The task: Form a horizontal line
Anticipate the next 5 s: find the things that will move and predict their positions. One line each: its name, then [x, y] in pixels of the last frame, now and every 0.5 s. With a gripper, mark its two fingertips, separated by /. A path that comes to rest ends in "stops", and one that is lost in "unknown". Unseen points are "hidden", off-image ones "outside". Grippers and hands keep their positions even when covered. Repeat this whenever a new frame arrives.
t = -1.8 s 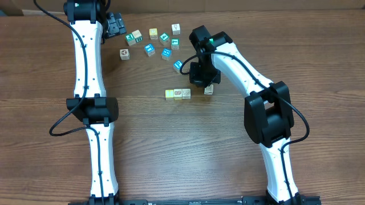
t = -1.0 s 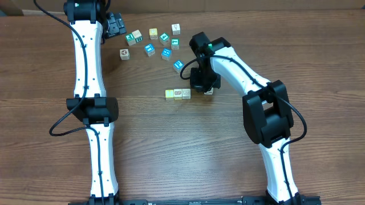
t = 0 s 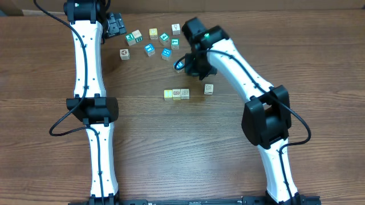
robot's right gripper: [196, 73]/[199, 74] [208, 86]/[223, 87] [211, 87]/[218, 88] [212, 90]/[220, 91] [210, 91]/[218, 91] [210, 91]/[215, 91] [205, 92]/[210, 93] [203, 92]/[210, 93] [200, 90]/[208, 91] [198, 79]/[208, 80] [217, 86]/[217, 86]

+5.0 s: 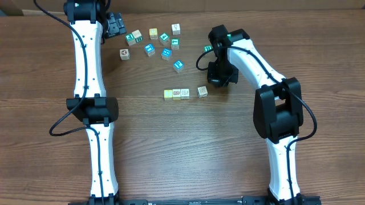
cream picture block: [202, 92] [202, 92] [202, 92] [201, 92] [200, 92] [198, 92] [195, 93] stops
robot's right gripper: [217, 86]/[217, 86] [211, 91]/[211, 91] [209, 91]/[209, 91] [210, 91]/[210, 91] [207, 91]/[207, 91] [205, 92]/[205, 92] [201, 93]/[201, 93] [201, 92]/[201, 92] [201, 83]/[201, 83] [195, 72]/[195, 72] [192, 79]/[192, 79]

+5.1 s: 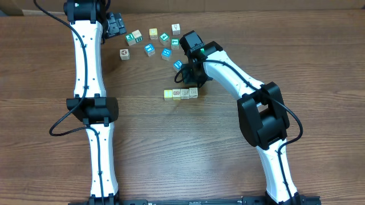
robot's right gripper: [193, 80]/[193, 80] [194, 82]/[194, 82] [195, 83]/[195, 83] [195, 84]/[195, 84] [194, 85]/[194, 85] [194, 85]/[194, 85] [194, 86]/[194, 86] [192, 82]/[192, 82] [195, 77]/[196, 77] [213, 74]/[214, 74] [237, 64]/[241, 65]

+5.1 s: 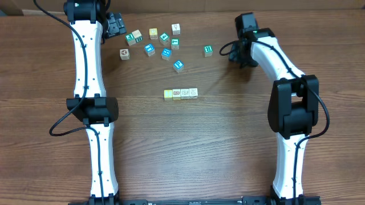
robot's left gripper: [93, 40]/[119, 31] [93, 40]/[119, 31] [93, 40]/[119, 31] [93, 40]/[119, 31] [93, 40]/[119, 31] [93, 40]/[119, 31] [93, 40]/[119, 31] [92, 44]/[119, 35] [67, 50]/[101, 37] [64, 50]/[99, 37] [83, 62]/[113, 50]
robot's right gripper: [235, 56]/[250, 60] [236, 53]/[260, 58] stops

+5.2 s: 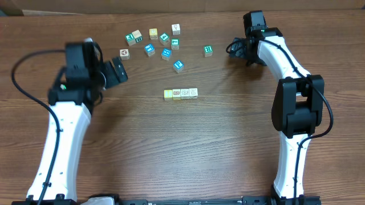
robot's left gripper: [92, 78]/[120, 67] [103, 98]/[127, 89] [105, 122]/[129, 113] [104, 134]/[128, 126] [98, 125]/[127, 121] [96, 120]/[127, 120] [92, 121]/[124, 119] stops
robot's right gripper: [236, 53]/[260, 58] [236, 53]/[260, 58] [236, 53]/[260, 58] [236, 53]/[260, 58] [236, 52]/[260, 58] [236, 52]/[260, 58] [236, 52]/[260, 58] [236, 52]/[260, 58] [236, 52]/[260, 57] [259, 2]/[289, 13] [291, 19]/[327, 32]

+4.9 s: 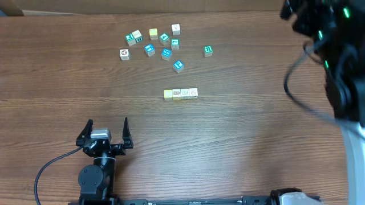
robot's right gripper: outside/[330, 8] [268, 98]/[300, 107] [251, 102]/[280, 101] [248, 87]/[279, 81] [247, 107]/[276, 100] [244, 121]/[271, 115] [247, 120]/[276, 112] stops

